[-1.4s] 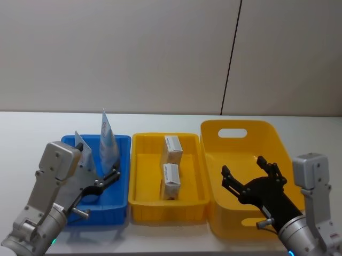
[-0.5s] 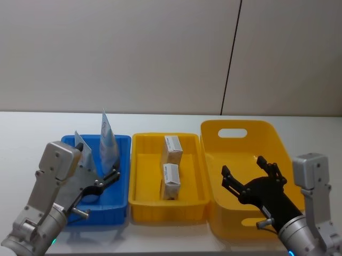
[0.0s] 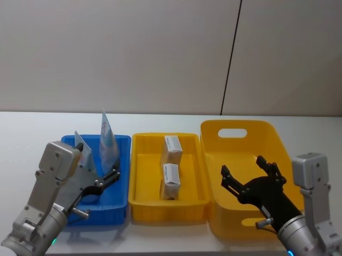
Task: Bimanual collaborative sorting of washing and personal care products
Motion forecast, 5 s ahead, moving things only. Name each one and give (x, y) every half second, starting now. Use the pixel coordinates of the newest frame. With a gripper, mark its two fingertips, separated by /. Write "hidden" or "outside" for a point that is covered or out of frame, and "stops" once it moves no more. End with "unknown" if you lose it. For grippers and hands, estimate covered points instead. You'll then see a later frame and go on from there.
robot's right gripper: (223, 167)/(258, 156) (207, 163)/(242, 152) (188, 163)/(221, 149) (186, 166)/(217, 150) (171, 161)/(203, 145) (156, 168)/(187, 152) (151, 174)/(182, 159) (158, 176)/(189, 162) (160, 179)/(190, 166) (158, 182)/(188, 169) (159, 179)/(184, 170)

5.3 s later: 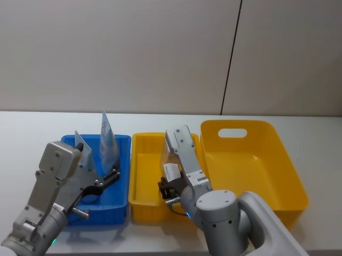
small cream and white carton: (171, 182) (170, 181) (169, 181) (169, 180) (161, 174) (157, 153) (178, 118) (214, 108) (232, 125) (238, 146) (241, 169)
robot's right gripper: (163, 177)/(179, 171) (168, 176)/(175, 173) (168, 176)/(175, 173) (168, 176)/(175, 173) (160, 164)/(166, 162) (155, 146)/(162, 144) (175, 101)/(183, 98) (220, 92)/(228, 90) (238, 114)/(246, 112) (244, 122)/(251, 120) (237, 127)/(260, 119)

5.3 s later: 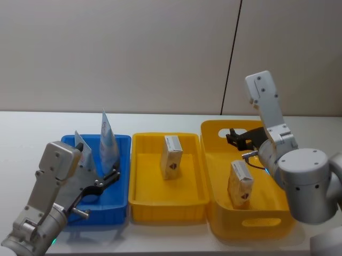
robot's left gripper: (83, 145)/(117, 162) (80, 151)/(114, 167) (77, 152)/(110, 168) (77, 147)/(108, 163) (72, 145)/(102, 161) (71, 146)/(100, 163) (73, 147)/(101, 164) (75, 148)/(101, 163) (78, 149)/(99, 161) (80, 150)/(98, 160) (82, 152)/(95, 159)

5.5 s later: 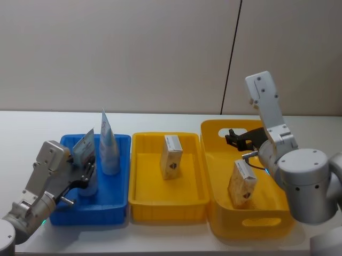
light blue cleanser tube: (85, 163) (85, 163) (85, 163) (84, 159) (79, 152) (72, 139) (73, 109) (81, 70) (94, 44) (112, 50) (123, 54)
robot's left gripper: (84, 153)/(92, 158) (84, 154)/(92, 158) (84, 154)/(92, 158) (84, 151)/(91, 155) (78, 139)/(86, 144) (70, 133)/(78, 137) (63, 98)/(72, 103) (68, 51)/(78, 56) (90, 33)/(100, 40) (110, 39)/(120, 45) (122, 44)/(131, 51)
robot's right gripper: (232, 130)/(266, 118) (232, 130)/(266, 118) (232, 130)/(266, 118) (232, 130)/(266, 118) (232, 130)/(266, 118) (232, 130)/(266, 118) (232, 130)/(266, 118) (227, 121)/(262, 108) (208, 105)/(242, 89) (190, 101)/(223, 82) (187, 103)/(221, 84)

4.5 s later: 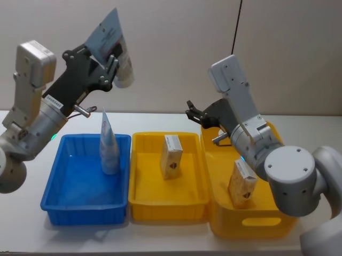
light blue cleanser tube: (112, 50) (123, 54) (129, 58) (135, 62) (141, 65) (146, 68) (149, 71) (150, 72) (151, 74) (153, 76) (153, 77)
robot's left gripper: (110, 39)/(120, 45) (122, 44)/(131, 51) (129, 48)/(137, 55) (134, 52)/(142, 58) (140, 54)/(149, 61) (146, 57)/(154, 64) (148, 60)/(156, 67) (150, 62)/(158, 69) (151, 64)/(159, 71) (152, 66)/(160, 73) (152, 67)/(160, 74)
robot's right gripper: (190, 101)/(223, 82) (187, 103)/(221, 84) (177, 107)/(210, 85) (171, 107)/(203, 82) (163, 108)/(194, 83) (154, 107)/(184, 81) (145, 106)/(175, 80) (140, 108)/(168, 82) (136, 105)/(164, 80) (136, 99)/(162, 77) (139, 94)/(157, 79)

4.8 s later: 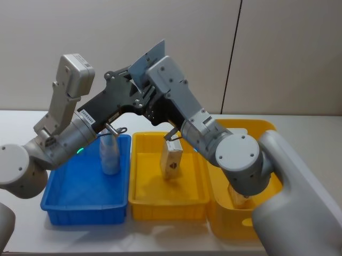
small cream and white carton: (243, 184) (243, 184) (243, 184) (243, 184) (243, 184) (243, 184) (243, 184) (243, 184) (243, 185) (248, 195) (246, 197)
light blue cleanser tube: (153, 77) (153, 77) (159, 75) (169, 71) (188, 70) (214, 70) (241, 70) (243, 94) (237, 122) (235, 135) (238, 171)
large yellow basket with handles: (254, 178) (254, 178) (254, 178) (254, 178) (254, 178) (254, 178) (254, 178) (254, 178) (254, 178) (258, 185) (258, 187)
robot's left gripper: (152, 66)/(160, 74) (152, 67)/(160, 74) (150, 64)/(163, 76) (144, 58)/(170, 82) stops
robot's right gripper: (139, 95)/(157, 79) (139, 94)/(157, 78) (139, 93)/(157, 78) (146, 91)/(163, 76) (185, 78)/(203, 65) (222, 74)/(240, 63) (236, 91)/(253, 80) (238, 120)/(254, 108) (235, 149)/(249, 138) (234, 160)/(247, 149) (230, 166)/(251, 148)

